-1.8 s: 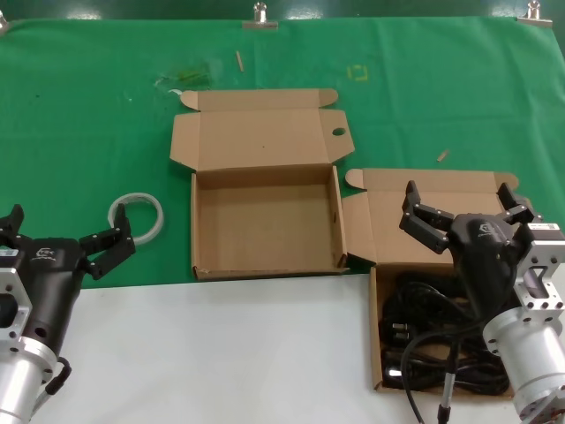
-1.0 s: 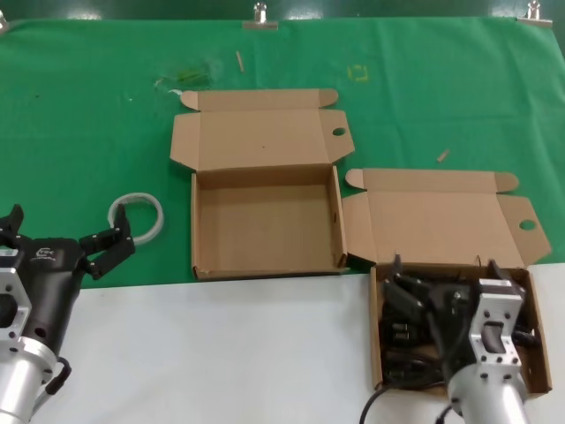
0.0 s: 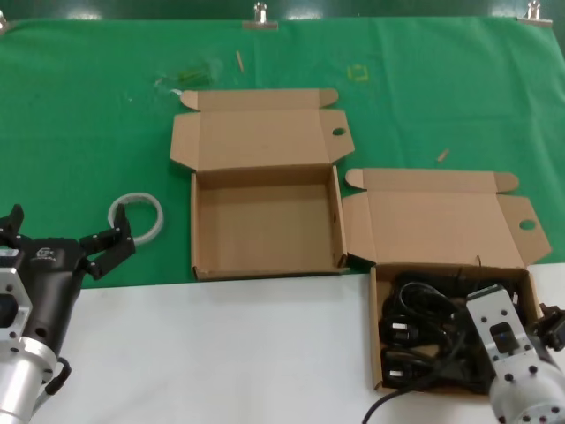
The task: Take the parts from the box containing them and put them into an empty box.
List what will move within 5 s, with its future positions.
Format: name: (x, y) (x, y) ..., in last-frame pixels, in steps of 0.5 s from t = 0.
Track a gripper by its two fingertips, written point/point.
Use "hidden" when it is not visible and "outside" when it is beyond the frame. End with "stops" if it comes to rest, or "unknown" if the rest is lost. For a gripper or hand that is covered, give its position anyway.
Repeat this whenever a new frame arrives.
bundled black power cord: (464, 313) (466, 309) (469, 301) (469, 299) (469, 299) (469, 299) (468, 299) (465, 299) stops
robot's right gripper: (451, 339)/(541, 308) (519, 338)/outside (533, 325)/outside (487, 323)/(562, 274) (456, 322)/(532, 279) (444, 315)/(509, 279) (452, 310)/(494, 288) (450, 307)/(465, 300) (456, 291)/(461, 288) (458, 283)/(463, 281) (468, 299)/(476, 296)

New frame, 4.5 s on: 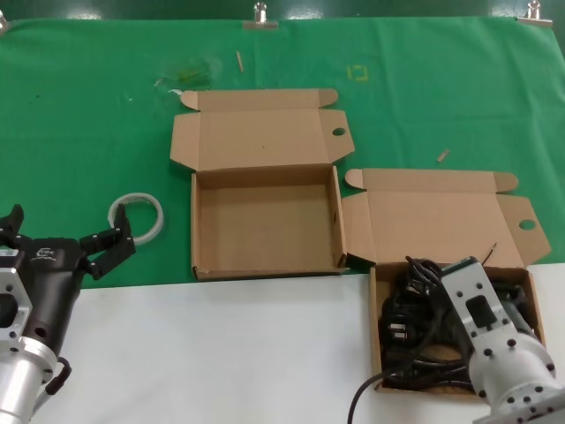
bundled black power cord: (463, 299) (463, 299) (463, 299) (463, 299) (463, 299) (463, 299) (463, 287) (463, 265) (463, 244) (366, 207) (317, 194)
robot's right gripper: (458, 283)/(463, 281) (468, 299)/(476, 296) (455, 300)/(485, 288) (443, 314)/(502, 291) (444, 318)/(513, 289) (449, 314)/(506, 289) (461, 305)/(491, 292) (473, 299)/(488, 293) (452, 254)/(463, 249) (359, 212)/(369, 206) (302, 202)/(312, 195)

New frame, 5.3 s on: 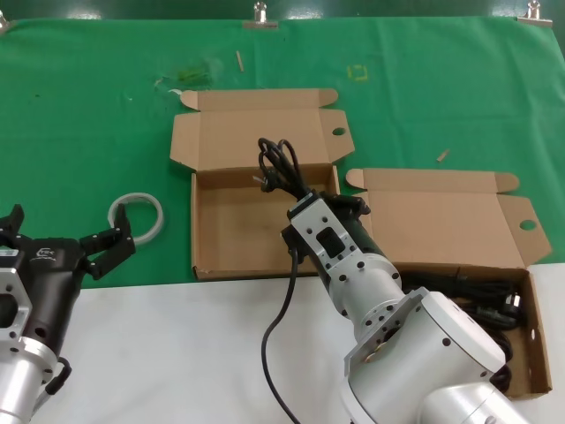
bundled black power cord: (307, 197) (301, 211) (301, 225) stops
robot's right gripper: (304, 203)/(313, 196) (298, 209)/(319, 192) (290, 216)/(330, 187) (302, 203)/(372, 168) (330, 181)/(416, 158) (361, 168)/(452, 157) (389, 168)/(481, 165) (412, 181)/(502, 184) stops

